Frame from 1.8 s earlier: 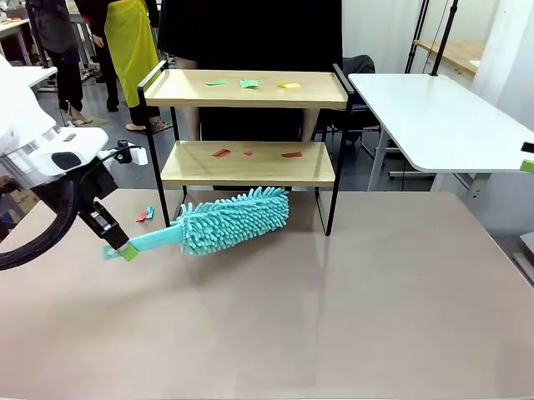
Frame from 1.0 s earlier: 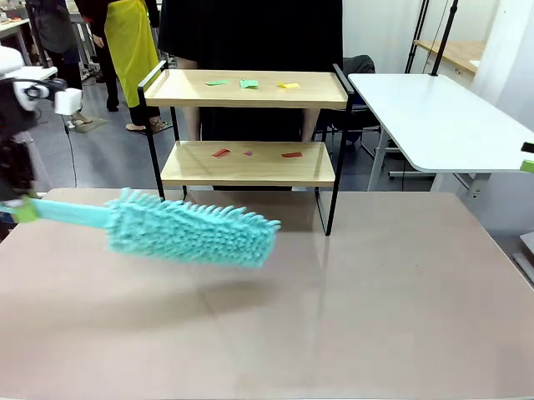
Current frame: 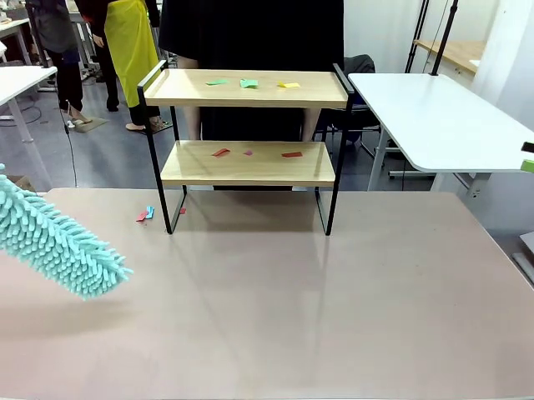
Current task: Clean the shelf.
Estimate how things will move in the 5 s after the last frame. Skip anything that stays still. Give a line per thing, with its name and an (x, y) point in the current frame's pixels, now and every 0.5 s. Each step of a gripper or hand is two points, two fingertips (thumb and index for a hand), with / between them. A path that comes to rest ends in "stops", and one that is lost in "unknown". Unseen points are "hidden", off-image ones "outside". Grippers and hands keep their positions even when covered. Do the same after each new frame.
turquoise microfiber duster: (53, 239) (53, 243) (53, 243) (53, 243) (53, 243) (53, 243) (56, 244) (113, 243) (191, 199) (212, 197) (247, 185)
human hand: outside outside outside outside (259, 134)/(254, 144) (260, 136)/(254, 144) (260, 136)/(254, 144) (259, 131)/(255, 139) (241, 137)/(234, 142) outside outside
robot's left gripper: outside outside outside outside outside outside outside outside (57, 174)/(61, 173) (73, 184)/(75, 183) (127, 187)/(127, 186)

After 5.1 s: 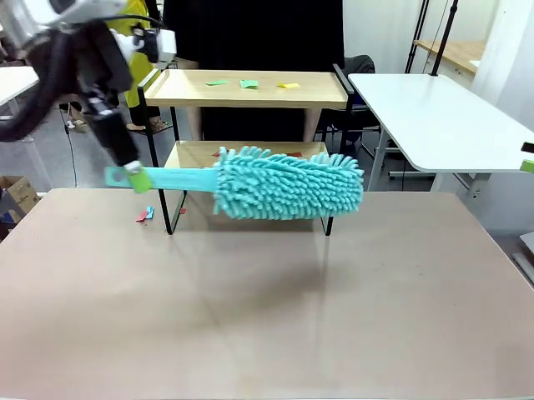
turquoise microfiber duster: (255, 182) (266, 175) (266, 160) (288, 158) (285, 154) (285, 149) (299, 145) (310, 150) (313, 161) (304, 163) (289, 161)
robot's left gripper: (148, 189)/(147, 188) (194, 194)/(190, 193) (201, 181)/(196, 181) (240, 187)/(234, 187) (258, 184)/(252, 184) (267, 181)/(260, 181) (293, 168)/(286, 169) (310, 176)/(303, 176) (315, 195)/(308, 195) (313, 200)/(306, 200) (292, 193)/(286, 193)

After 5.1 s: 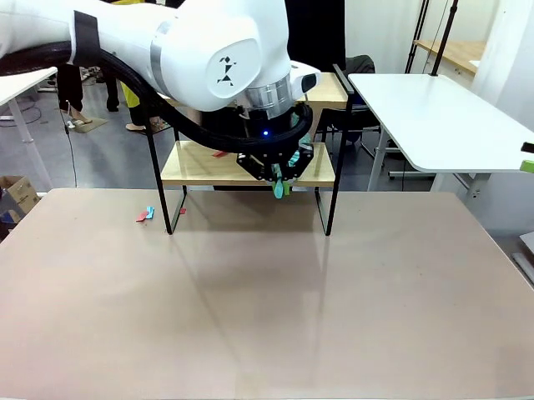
turquoise microfiber duster: (285, 160) (243, 161) (200, 162) (173, 159) (180, 156) (193, 151) (231, 159) (251, 165) (232, 191) (154, 227) (91, 240)
red paper scrap: (221, 152) hidden hidden (185, 208) (199, 212) (199, 212) (199, 212) (199, 212) hidden (199, 212) (199, 212)
robot's left gripper: (287, 192)/(280, 193) (252, 200)/(245, 200) (200, 200)/(193, 199) (162, 196)/(154, 194) (171, 192)/(163, 191) (187, 184)/(180, 182) (187, 191)/(181, 189) (168, 196)/(165, 194) (130, 212)/(130, 209) outside/(0, 183) outside

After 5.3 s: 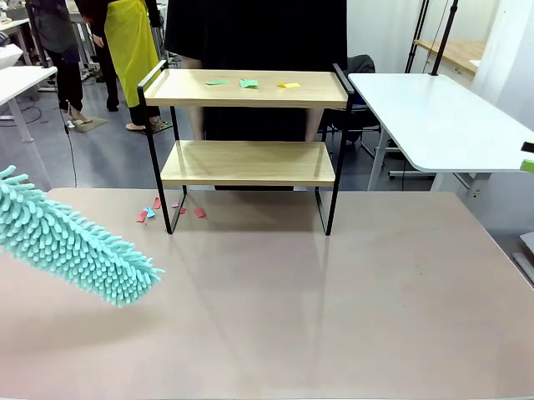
turquoise microfiber duster: (69, 242) (69, 243) (69, 243) (69, 243) (69, 243) (89, 217) (138, 151) (187, 85) (248, 22) (290, 6) (306, 13)
human hand: outside outside (240, 72)/(234, 73) (254, 58)/(249, 67) (259, 61)/(254, 72) (257, 70)/(251, 80) (252, 91)/(244, 100) (246, 112)/(237, 120) outside outside outside
robot's left gripper: outside outside outside outside outside outside outside outside (95, 13)/(97, 15) outside (277, 3)/(267, 5)

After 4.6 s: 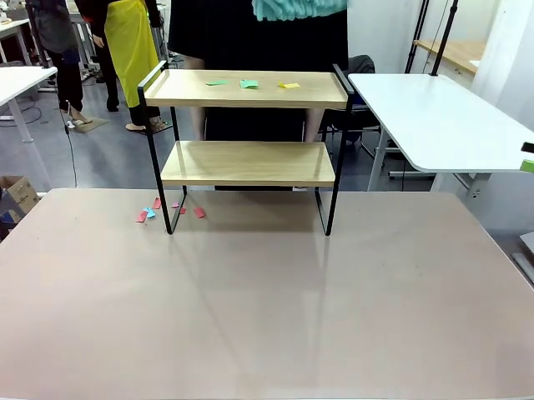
turquoise microfiber duster: (296, 5) (309, 15) (303, 14) (312, 27) (336, 43) (342, 61) (331, 78) (328, 79) (300, 80) (237, 72) (162, 62)
wide green paper scrap: (249, 83) (249, 83) (249, 83) (249, 83) (249, 83) (249, 83) (249, 83) (249, 83) (245, 84) (214, 86) (152, 119)
robot's left gripper: outside (286, 8)/(276, 10) outside/(271, 0) (335, 40)/(324, 43) (367, 69)/(357, 71) (366, 96)/(357, 97) (350, 115)/(341, 116) (351, 113)/(342, 114) (307, 108)/(298, 108) (242, 105)/(234, 105) (147, 90)/(138, 88)

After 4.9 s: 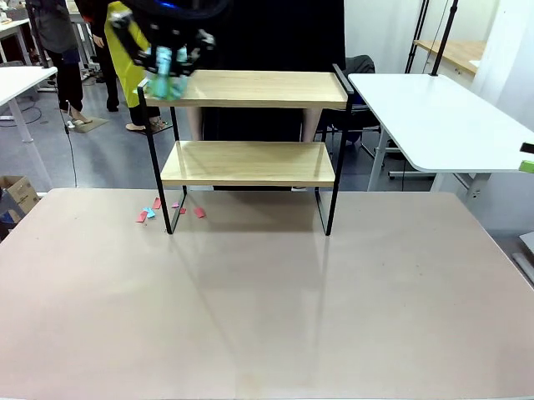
turquoise microfiber duster: (169, 68) (135, 35) (138, 23) (140, 11) (149, 6) (184, 25) (220, 44) (179, 127) (88, 210) (68, 243) (69, 243)
wide green paper scrap: (153, 88) (149, 243) (151, 244) (154, 244) (155, 244) (155, 244) (155, 244) (155, 244) hidden (155, 244) (155, 244)
robot's left gripper: (166, 96)/(157, 95) (137, 60)/(127, 58) (132, 73)/(123, 70) outside (129, 5)/(123, 5) (128, 53)/(126, 51) (120, 57)/(118, 55) (1, 82)/(8, 81) outside outside outside

